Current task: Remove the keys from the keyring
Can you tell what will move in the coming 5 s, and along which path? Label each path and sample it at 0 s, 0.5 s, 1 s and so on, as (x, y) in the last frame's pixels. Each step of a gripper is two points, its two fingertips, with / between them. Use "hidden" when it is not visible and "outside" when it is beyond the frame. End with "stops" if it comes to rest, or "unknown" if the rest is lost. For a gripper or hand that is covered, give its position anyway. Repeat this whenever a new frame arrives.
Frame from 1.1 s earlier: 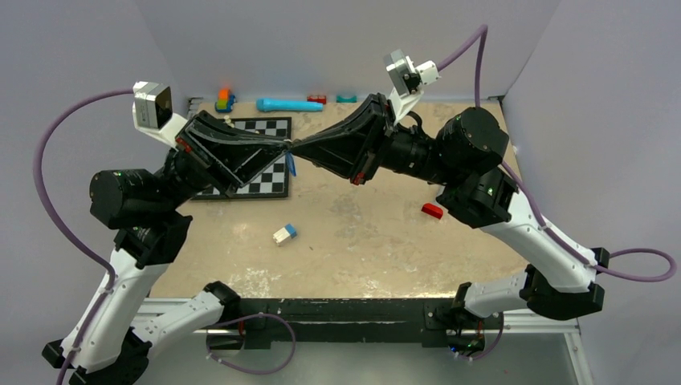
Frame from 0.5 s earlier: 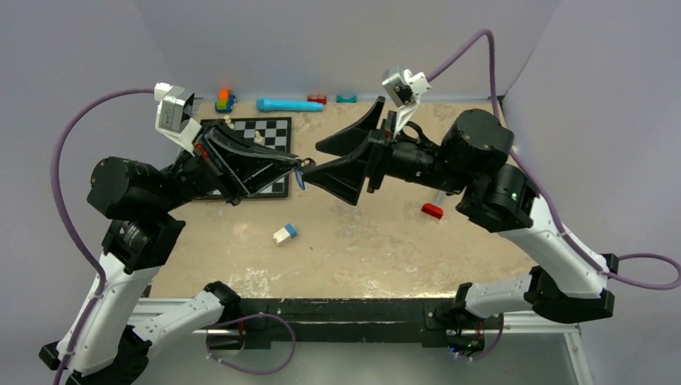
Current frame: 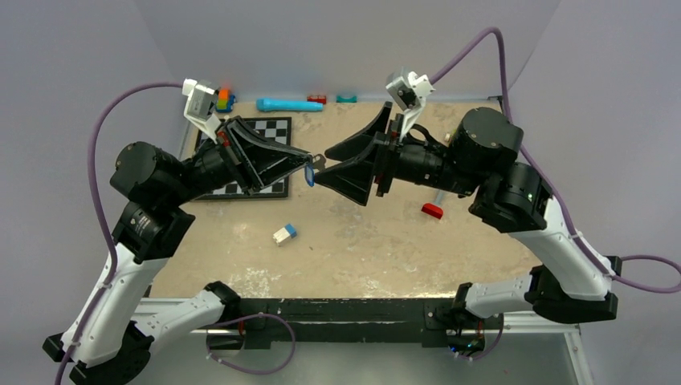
blue key tag: (310, 174) (307, 176) (306, 179) (308, 179) (316, 185) (306, 177) (305, 169) (299, 174) (289, 185) (303, 209) (329, 239)
silver key with ring: (318, 163) (321, 171) (323, 175) (326, 175) (329, 180) (329, 180) (329, 180) (350, 186) (361, 186) (361, 203) (356, 227)
robot's left gripper: (310, 155)/(310, 155) (308, 157)/(308, 157) (308, 158)/(308, 158) (311, 158)/(311, 158) (316, 164)/(316, 164) (310, 160)/(310, 160) (305, 149)/(305, 149) (301, 157)/(301, 157) (295, 168)/(295, 168) (307, 215)/(307, 215) (327, 231)/(327, 231)
robot's right gripper: (315, 175)/(325, 152) (308, 168)/(311, 161) (312, 166)/(312, 166) (315, 168)/(315, 168) (322, 173)/(322, 173) (319, 173)/(319, 173) (315, 172)/(315, 172) (342, 178)/(342, 178) (353, 163)/(353, 163) (350, 201)/(350, 201) (353, 223)/(353, 223)

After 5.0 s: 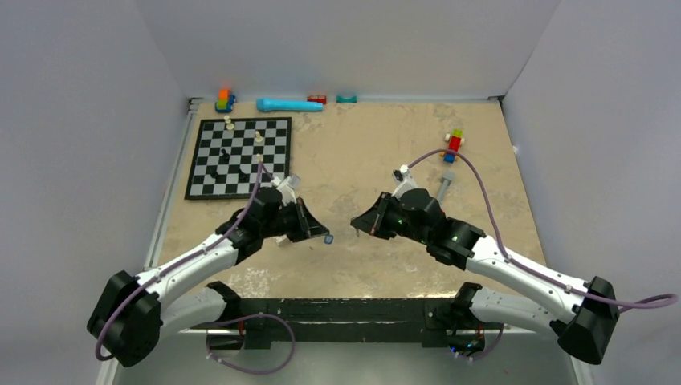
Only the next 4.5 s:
blue key tag: (329, 239) (334, 249) stops
silver key with ring: (356, 228) (360, 237) (362, 239) (362, 255) (352, 251) (348, 249) stops
robot's left gripper: (327, 231)/(327, 231) (330, 245)/(330, 244) (321, 223)/(340, 220) (283, 236)/(306, 238) (233, 239)/(259, 247) stops
robot's right gripper: (353, 223)/(353, 223) (356, 232)/(356, 232) (358, 234)/(358, 234) (358, 251)/(358, 251) (349, 249)/(349, 249) (345, 238)/(367, 242) (364, 221)/(391, 224) (395, 195)/(423, 197) (419, 191)/(442, 192) (432, 214)/(453, 216)

